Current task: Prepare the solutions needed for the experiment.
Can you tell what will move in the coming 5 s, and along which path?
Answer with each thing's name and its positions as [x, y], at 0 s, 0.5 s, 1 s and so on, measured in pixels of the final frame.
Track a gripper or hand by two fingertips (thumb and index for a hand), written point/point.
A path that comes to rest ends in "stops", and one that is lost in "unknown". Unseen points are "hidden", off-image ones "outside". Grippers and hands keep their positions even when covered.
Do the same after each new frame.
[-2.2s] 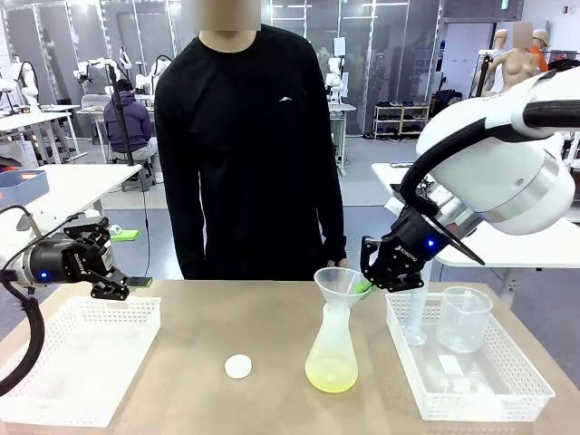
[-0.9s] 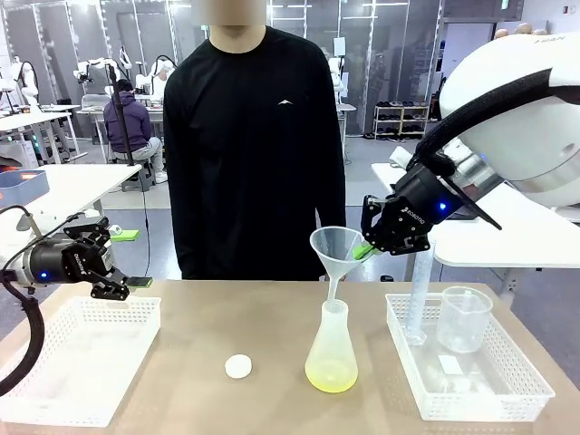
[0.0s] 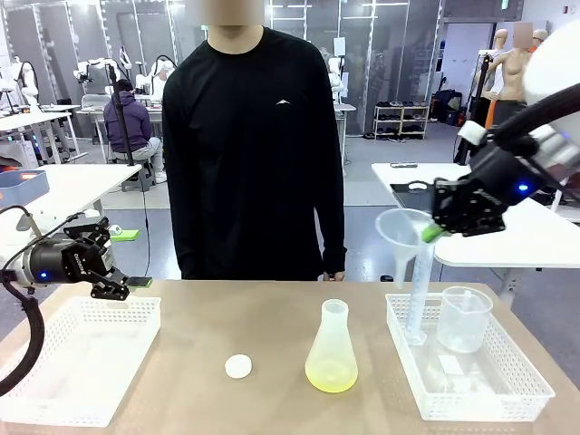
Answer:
clear plastic funnel: [406, 237] [465, 268] [469, 315] [464, 337] [459, 359] [457, 373] stops
conical flask with yellow liquid: [332, 353] [332, 353] [332, 353] [322, 337] [311, 322] [308, 307] [308, 294] [304, 279] [301, 264] [291, 266] [281, 268]
white screw cap: [238, 366] [238, 366] [238, 366] [238, 366] [238, 366] [238, 366] [238, 366] [238, 366] [242, 348] [253, 302] [263, 256]
hand on the left: outside outside outside outside outside outside outside [223, 302]/[215, 314] [248, 323]/[237, 341] [257, 284]/[246, 302] [266, 245]/[255, 263]
hand on the right: [325, 279]/[331, 286] [325, 278]/[331, 285] [314, 269]/[320, 275] [312, 268]/[320, 282] [309, 266]/[319, 289] [308, 258]/[318, 286] [307, 244]/[312, 272] [301, 235]/[309, 257] [291, 228]/[308, 240] [283, 226]/[296, 241] [275, 225]/[284, 243]
robot's right gripper: [426, 239]/[425, 238] [483, 264]/[482, 263] [491, 309]/[489, 308] [498, 325]/[480, 315] [502, 328]/[470, 313] [503, 327]/[472, 312] [503, 327]/[472, 312] [458, 303]/[433, 286] [409, 314]/[400, 288] [397, 302]/[396, 272] [395, 299]/[395, 270]

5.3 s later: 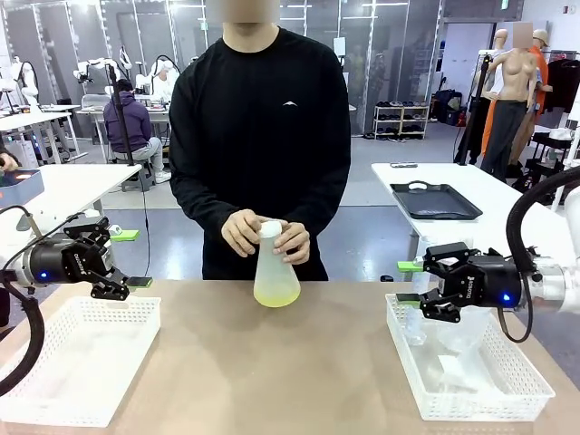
conical flask with yellow liquid: [275, 269] [280, 266] [278, 263] [282, 264] [286, 269] [280, 292] [274, 338] [273, 347] stops
white screw cap: [269, 228] [271, 228] [273, 227] [277, 227] [284, 232] [279, 253] [274, 295] [272, 304] stops
hand on the left: [271, 221]/[260, 239] [279, 220]/[267, 230] [275, 222]/[287, 227] [274, 213]/[269, 227] [275, 215]/[275, 229] [283, 245]/[277, 262] [284, 288]/[270, 307] [282, 285]/[272, 298] [279, 271]/[278, 277] [303, 266]/[305, 273] [364, 287]/[364, 310]
hand on the right: [270, 224]/[276, 244] [271, 226]/[276, 243] [273, 227]/[278, 244] [272, 228]/[283, 240] [274, 236]/[291, 246] [294, 241]/[300, 254] [334, 255]/[328, 262] [338, 256]/[333, 263] [332, 253]/[332, 262] [336, 250]/[338, 259] [359, 244]/[358, 253]
robot's left gripper: [139, 238]/[152, 280] [139, 238]/[152, 280] [139, 238]/[152, 280] [139, 238]/[152, 280] [139, 238]/[152, 280] [139, 238]/[152, 280] [139, 238]/[152, 280] [139, 238]/[152, 280] [140, 238]/[152, 280] [163, 239]/[174, 272] [178, 257]/[192, 265]

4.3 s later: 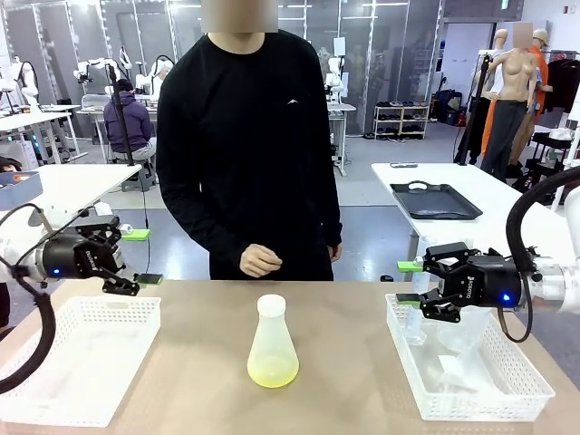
clear plastic funnel: [459, 373] [459, 373] [458, 372] [419, 321] [413, 312] [407, 293] [401, 235] [415, 199] [437, 193] [443, 199] [445, 199]
white perforated basket: [466, 360] [466, 360] [465, 359] [421, 312] [414, 304] [410, 285] [400, 227] [409, 194] [431, 189] [438, 195] [439, 196]
clear graduated cylinder: [420, 292] [420, 292] [420, 292] [389, 257] [384, 250] [386, 234] [389, 188] [389, 163] [412, 159] [420, 167] [421, 167]
clear plastic beaker: [464, 319] [464, 319] [463, 319] [427, 283] [420, 276] [419, 260] [414, 210] [410, 180] [433, 175] [439, 183] [440, 184]
hand on the left: [277, 263]/[281, 264] [341, 271]/[341, 288] [399, 312]/[399, 343] [373, 275]/[368, 299] [381, 284]/[381, 298] [404, 290]/[406, 312] [402, 234]/[399, 250] [421, 201]/[415, 217] [442, 192]/[436, 207] [448, 198]/[442, 212] [449, 198]/[443, 213]
hand on the right: [329, 251]/[332, 261] [346, 247]/[347, 256] [378, 239]/[373, 250] [398, 253]/[409, 260] [393, 249]/[402, 258] [394, 239]/[401, 250] [392, 193]/[395, 209] [390, 168]/[394, 181] [414, 165]/[418, 176] [420, 170]/[424, 181] [421, 171]/[425, 182]
robot's left gripper: [150, 237]/[162, 277] [175, 255]/[188, 268] [177, 258]/[191, 266] [188, 263]/[203, 260] [207, 292]/[222, 265] [210, 289]/[224, 265] [238, 291]/[252, 262] [249, 309]/[266, 280] [249, 312]/[266, 284] [249, 321]/[266, 293] [257, 327]/[276, 299]

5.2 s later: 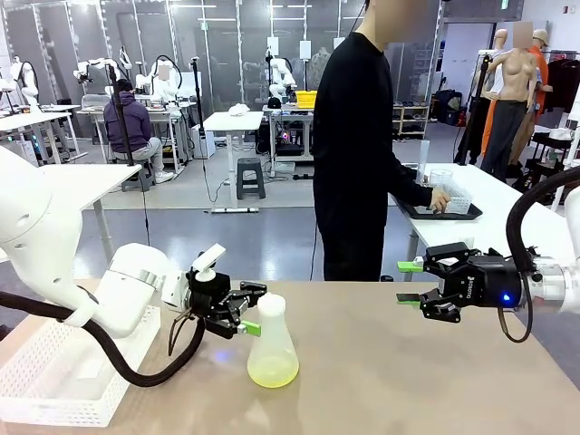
conical flask with yellow liquid: [273, 347] [273, 347] [273, 347] [272, 346] [272, 342] [270, 331] [241, 314] [194, 293] [150, 278] [119, 287] [87, 296]
white screw cap: [271, 304] [271, 304] [271, 304] [270, 302] [269, 299] [266, 287] [234, 269] [184, 247] [136, 231] [102, 241] [68, 252]
hand on the left: [449, 198]/[443, 213] [453, 198]/[444, 212] [459, 198]/[444, 212] [462, 199]/[446, 213] [464, 199]/[448, 213] [466, 199]/[450, 213] stops
robot's left gripper: [263, 331]/[281, 303] [271, 333]/[291, 306] [279, 331]/[298, 308] [288, 327]/[297, 315] [293, 321]/[295, 318] [290, 317]/[295, 310] [287, 289]/[293, 283] [242, 262]/[247, 256] [152, 241]/[157, 235] [84, 239]/[88, 233] [86, 256]/[88, 250]

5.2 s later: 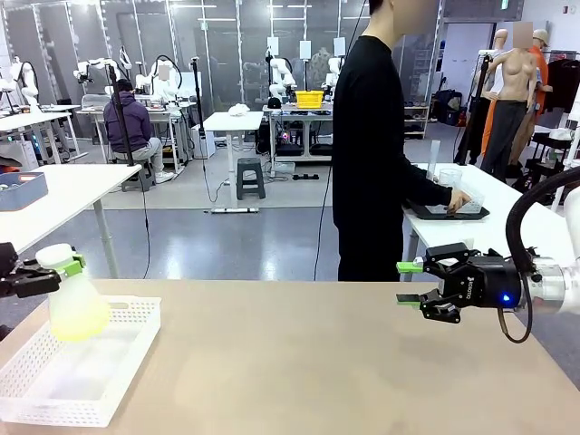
conical flask with yellow liquid: [74, 299] [84, 324] [90, 331] stops
white screw cap: [54, 256] [70, 281] [77, 290] stops
robot's left gripper: [90, 267]/[92, 262] [101, 294]/[103, 288] [106, 301]/[108, 295] [105, 304]/[108, 294] [96, 316]/[104, 293] [92, 317]/[100, 293] [92, 316]/[100, 292] [92, 316]/[100, 292] [83, 313]/[90, 289] [33, 317]/[41, 294] outside/[16, 302]

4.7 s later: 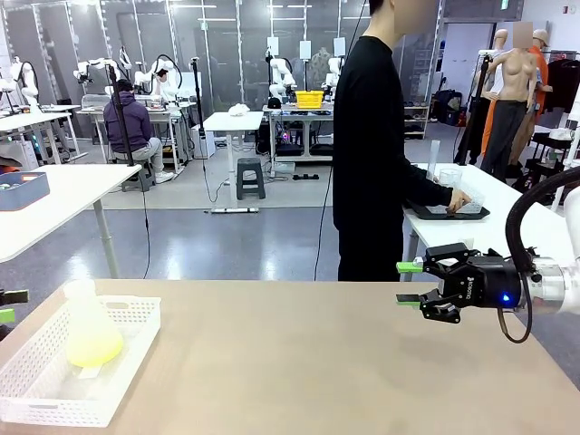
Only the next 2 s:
robot's left gripper: [14, 318]/[27, 297] outside/[10, 305] outside/[26, 298] [33, 273]/[56, 305] [35, 272]/[58, 305]

